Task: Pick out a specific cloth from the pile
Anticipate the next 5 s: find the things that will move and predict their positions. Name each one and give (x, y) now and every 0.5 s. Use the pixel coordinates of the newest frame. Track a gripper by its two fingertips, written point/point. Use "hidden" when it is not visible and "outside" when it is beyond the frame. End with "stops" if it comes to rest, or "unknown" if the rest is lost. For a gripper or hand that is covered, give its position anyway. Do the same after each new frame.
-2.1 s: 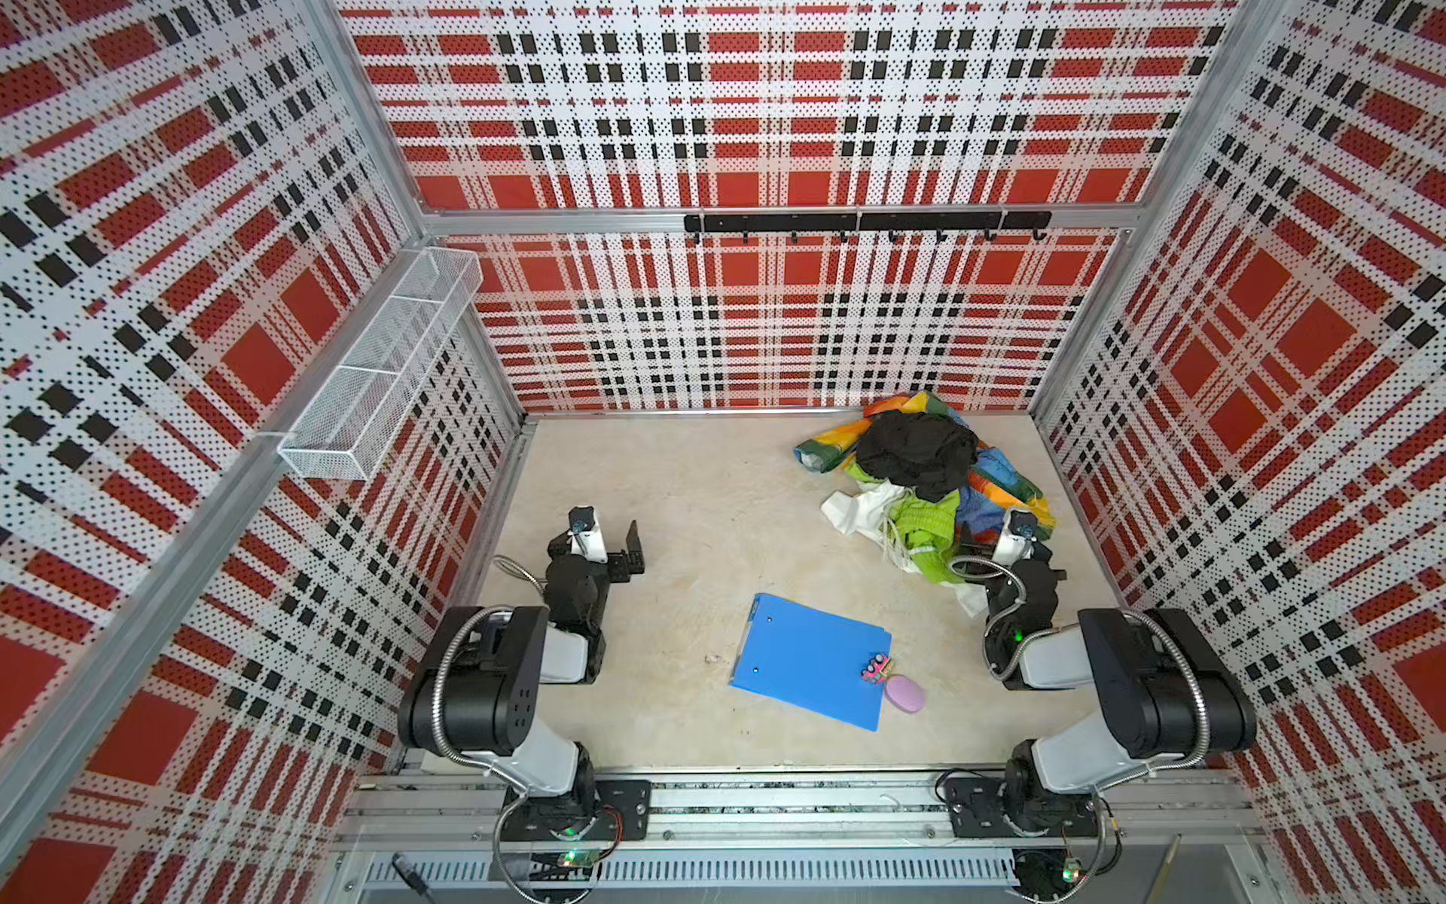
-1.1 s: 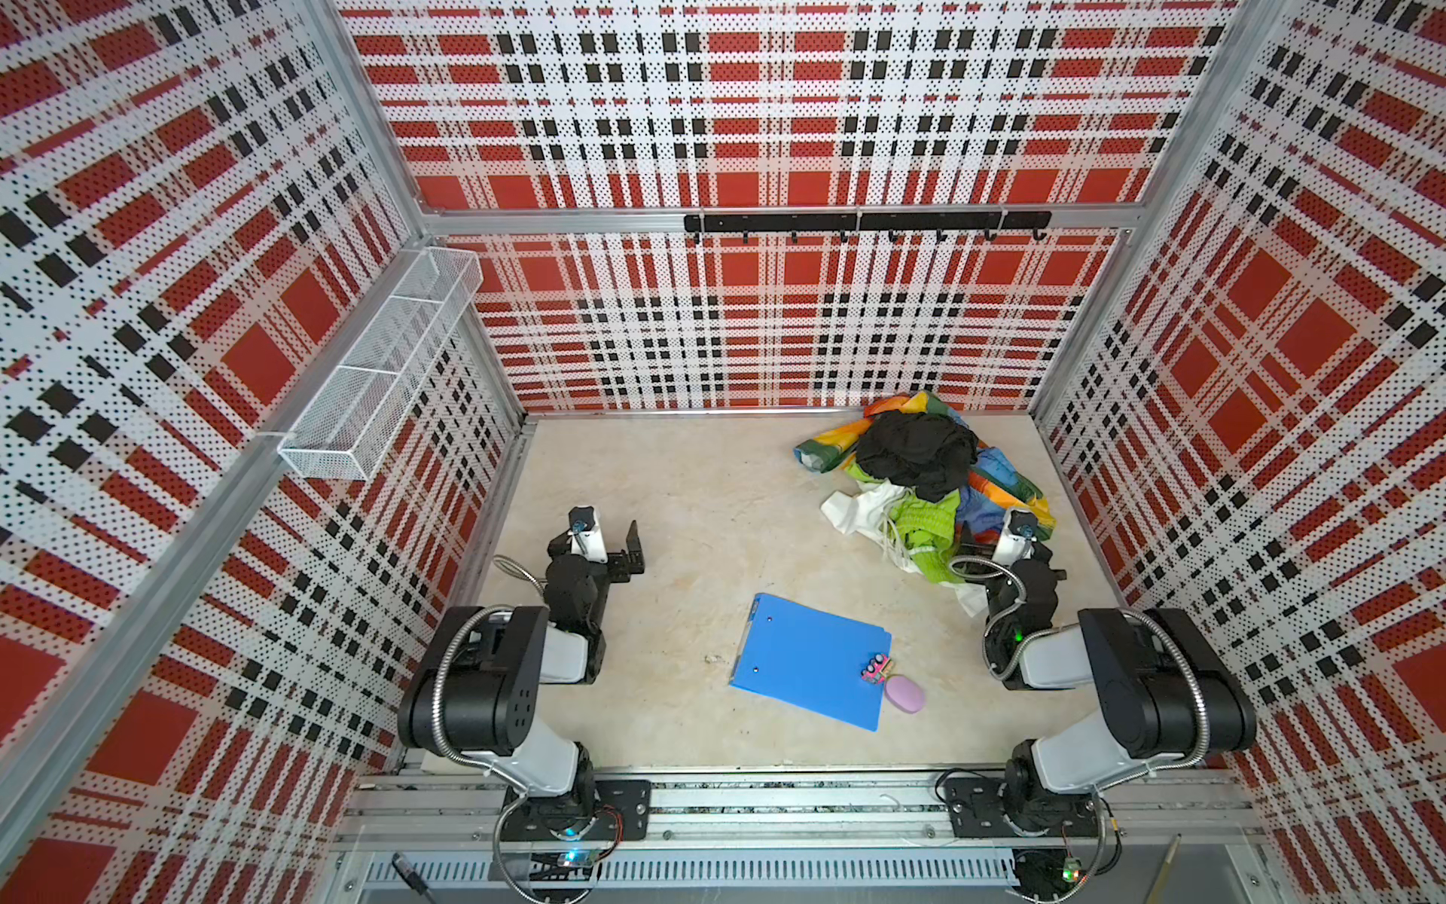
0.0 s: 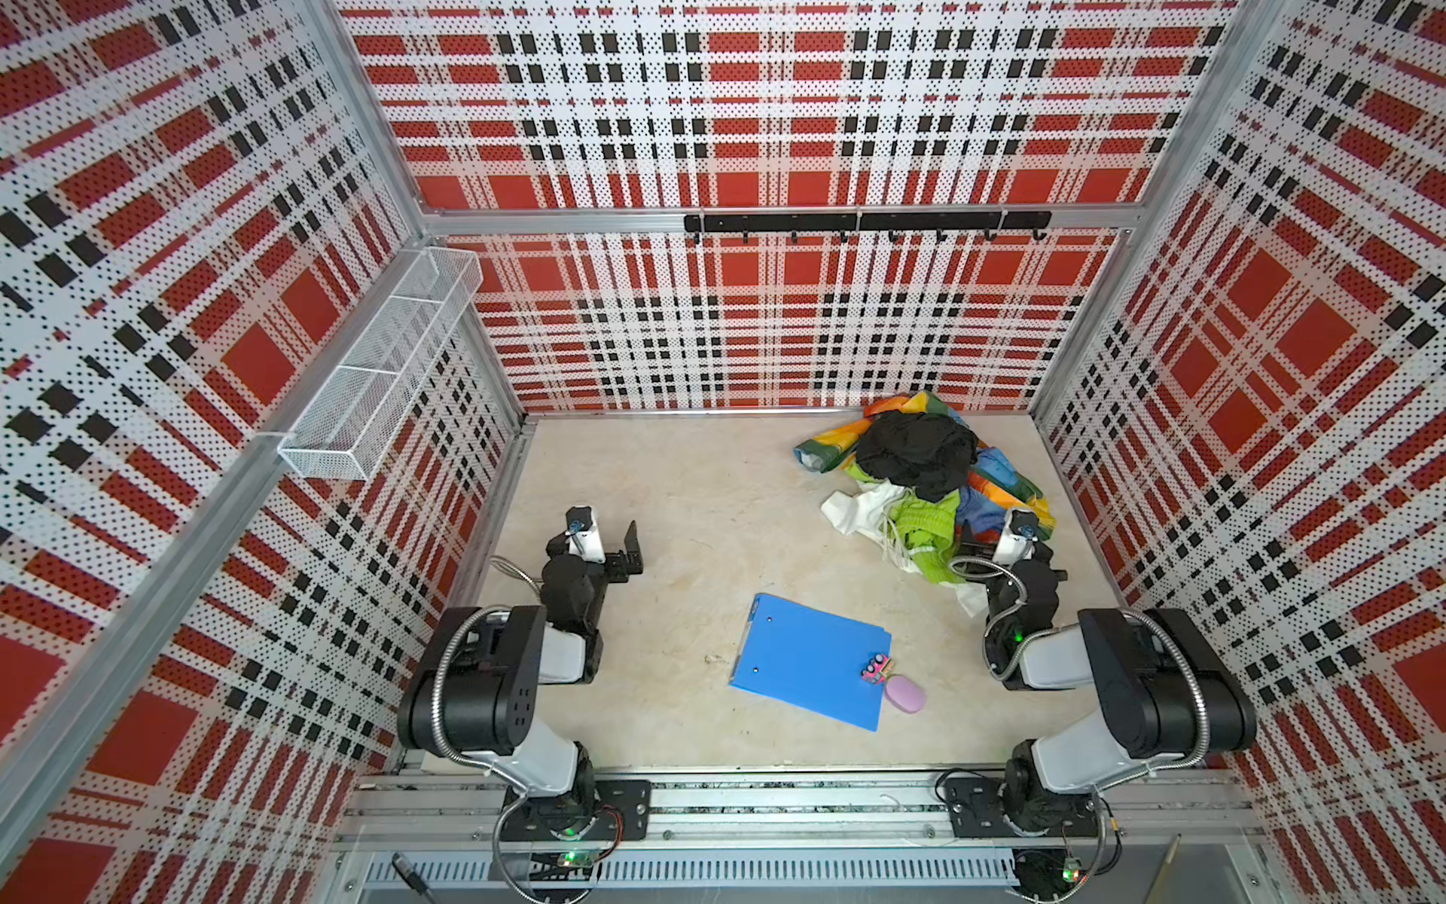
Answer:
lime green shorts: (929, 529) (929, 529) (929, 529) (929, 529) (929, 529) (929, 530) (931, 532) (933, 525) (944, 504) (929, 515) (910, 522)
black cloth: (915, 452) (915, 452) (915, 452) (915, 452) (915, 452) (915, 452) (915, 454) (920, 447) (931, 420) (915, 429) (899, 434)
left gripper: (572, 522)/(633, 520) (572, 518)/(633, 513) (592, 490)/(660, 487) (622, 455)/(698, 460) (690, 450)/(754, 484) (694, 469)/(748, 505) (692, 481)/(746, 517) stops
right gripper: (965, 524)/(1023, 527) (967, 522)/(1026, 524) (983, 495)/(1043, 499) (993, 465)/(1053, 469) (980, 465)/(1035, 466) (956, 480)/(1000, 469) (938, 491)/(967, 472) (944, 475)/(972, 455) (962, 434)/(987, 416) (940, 458)/(963, 439) (922, 479)/(943, 459)

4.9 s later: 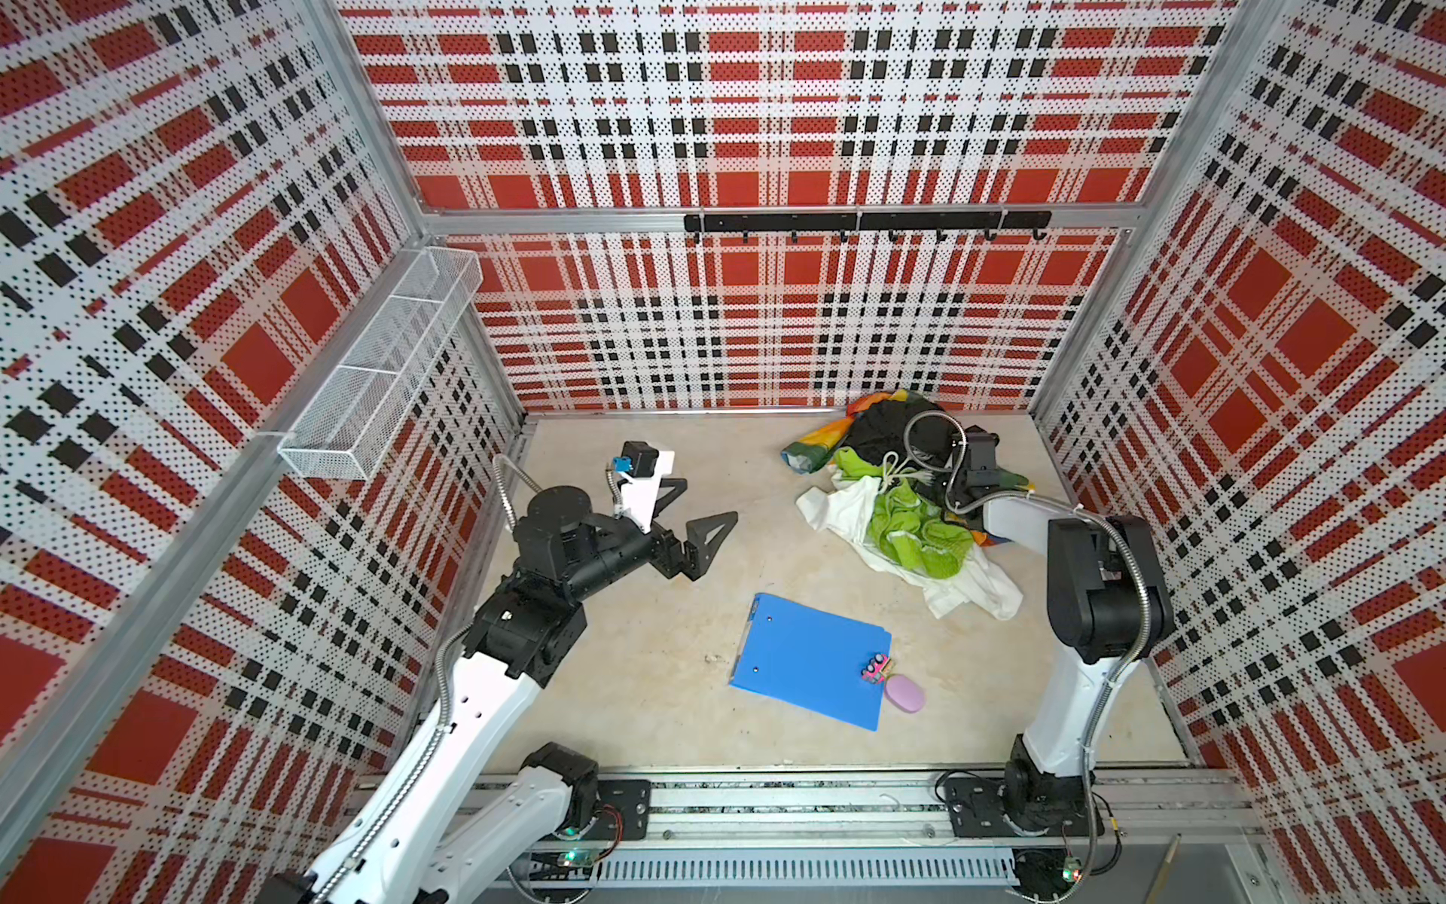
white cloth: (906, 545) (899, 547) (899, 547) (899, 547) (901, 547) (904, 546) (903, 546) (898, 549) (894, 551) (883, 550) (869, 547)
left gripper: (689, 479)/(739, 513) (691, 483)/(741, 518) (689, 499)/(737, 537) (682, 524)/(733, 560) (679, 537)/(732, 570) (673, 536)/(727, 567) (673, 536)/(727, 567) (674, 535)/(728, 567) (677, 532)/(731, 566) (683, 528)/(737, 560) (689, 522)/(741, 556)
right gripper: (922, 479)/(942, 459) (930, 477)/(955, 457) (905, 486)/(935, 465) (832, 510)/(855, 486) (801, 518)/(816, 493) (805, 513)/(816, 492) (809, 500)/(816, 491) (815, 472)/(822, 465) (837, 459)/(843, 453) (853, 444)/(859, 437) (863, 430)/(870, 423)

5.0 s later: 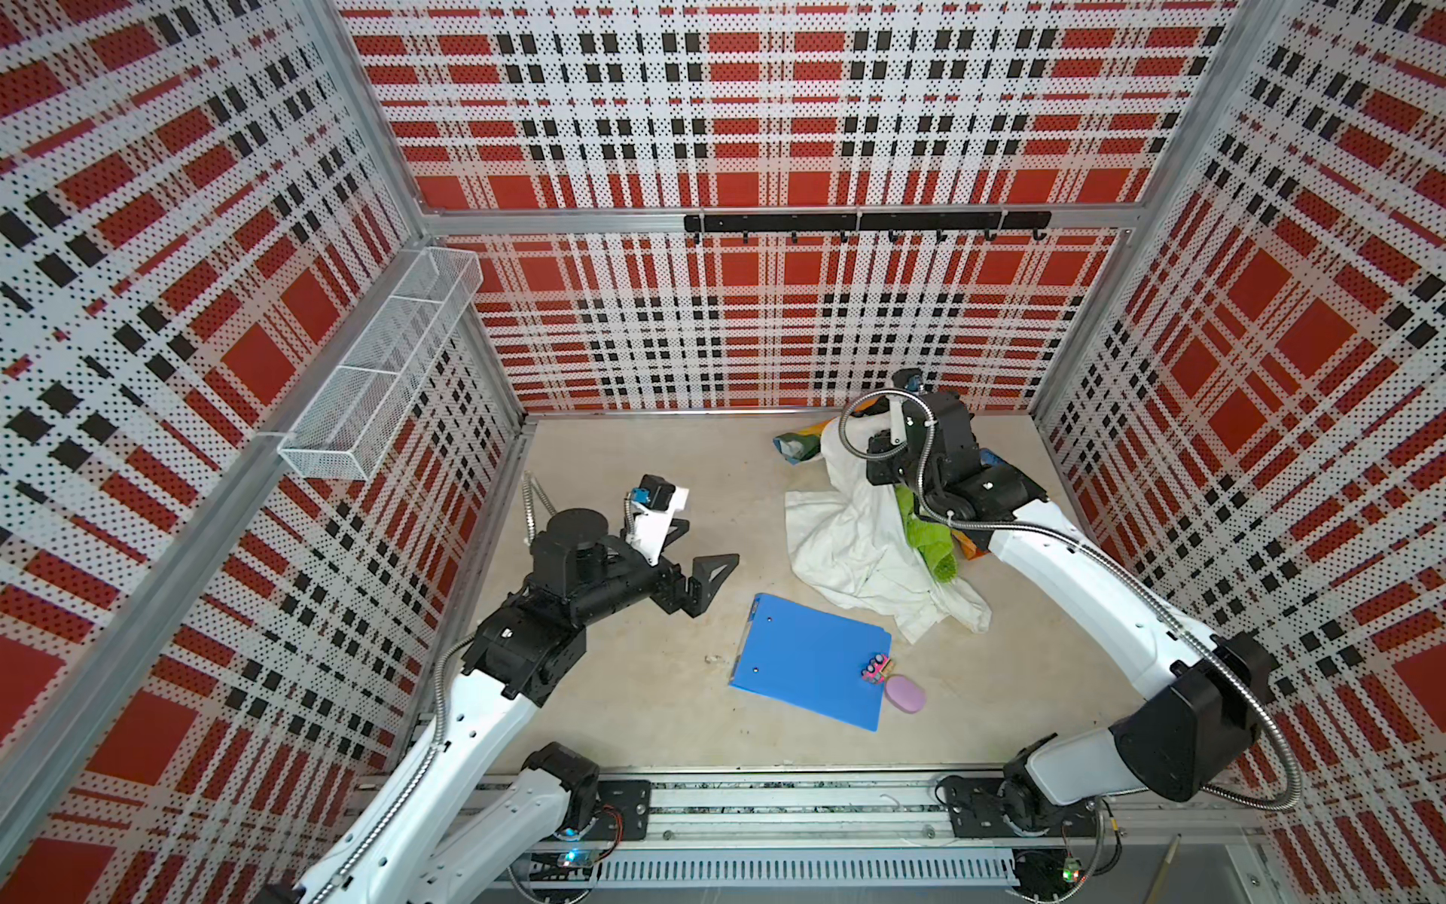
white cloth: (870, 547) (854, 544) (849, 516) (827, 465) (759, 434) (704, 419) (709, 479) (713, 503) (708, 530) stops
lime green shorts: (924, 522) (919, 520) (911, 520) (898, 532) (876, 527) stops
left gripper: (689, 522)/(741, 556) (688, 520)/(738, 554) (674, 517)/(726, 546) (658, 511)/(710, 536) (645, 507)/(699, 527) (621, 500)/(677, 516) (619, 499)/(676, 513) (622, 501)/(678, 515) (623, 500)/(678, 515) (628, 502)/(682, 513) (643, 506)/(695, 515)
right gripper: (863, 432)/(870, 425) (865, 404)/(871, 397) (854, 360)/(861, 354) (829, 286)/(836, 279) (753, 265)/(760, 259) (706, 260)/(712, 253) (688, 353)/(695, 348) (704, 404)/(711, 399) (724, 490)/(731, 484) (724, 542)/(730, 527) (744, 532)/(761, 508)

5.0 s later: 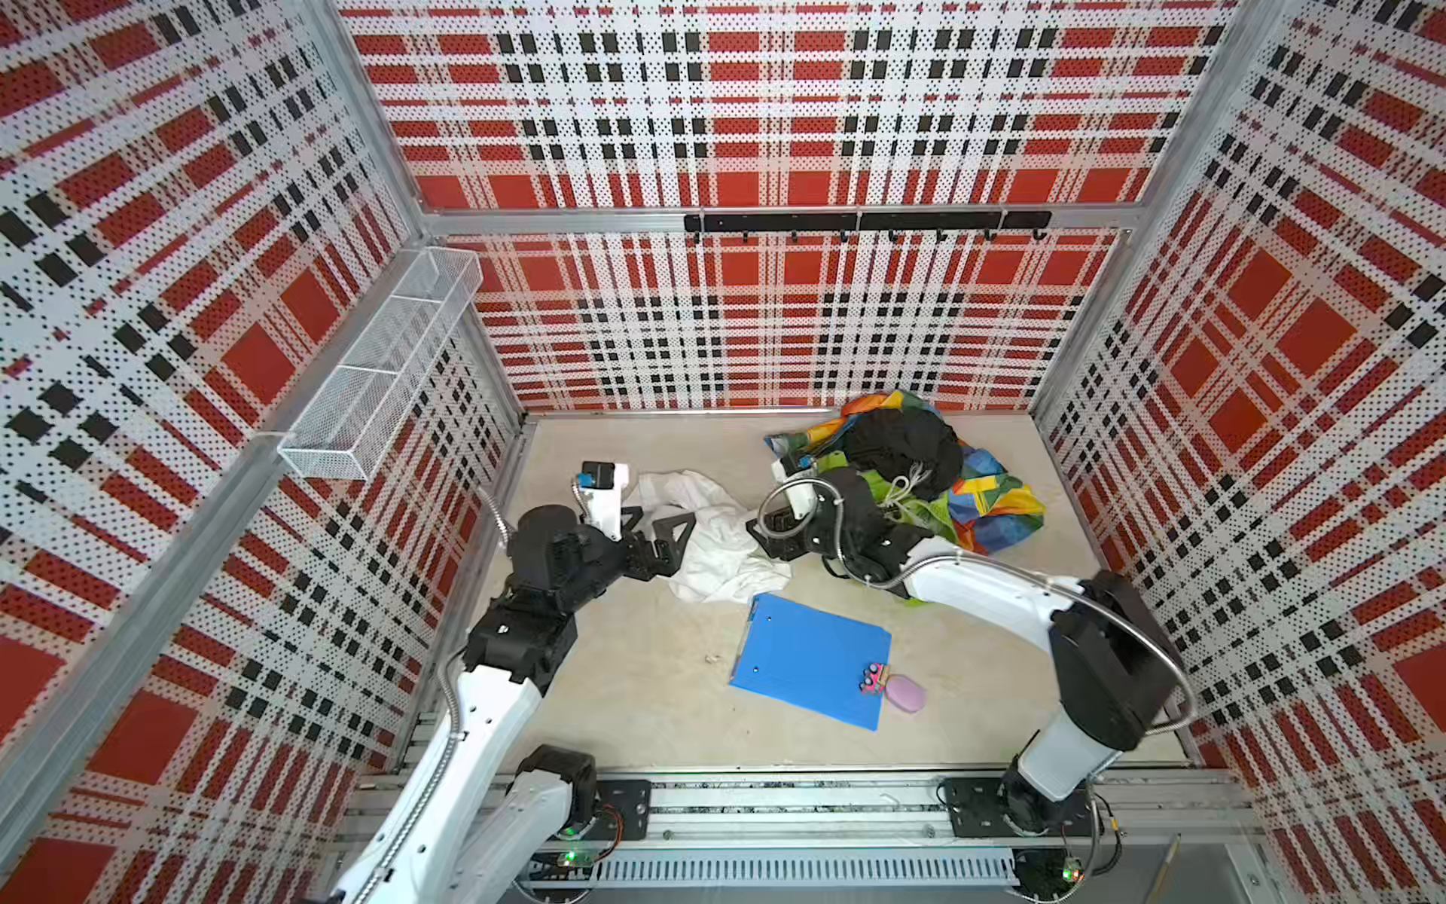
white cloth: (705, 536) (712, 542) (714, 542) (691, 518) (682, 513) stops
left gripper: (644, 506)/(696, 515) (689, 484)/(719, 497) (721, 508)/(737, 529) (691, 481)/(709, 499) (680, 479)/(698, 497) (649, 467)/(682, 474) (603, 499)/(651, 491) (572, 528)/(621, 522) (572, 527)/(628, 524) stops
right gripper: (746, 531)/(764, 506) (802, 524)/(850, 502) (820, 533)/(872, 511) (836, 556)/(883, 533) (822, 565)/(870, 538) (827, 562)/(874, 536) (845, 552)/(893, 531) (874, 547)/(924, 530) (915, 540)/(968, 528) (949, 536)/(1008, 529) (961, 532)/(1020, 531)

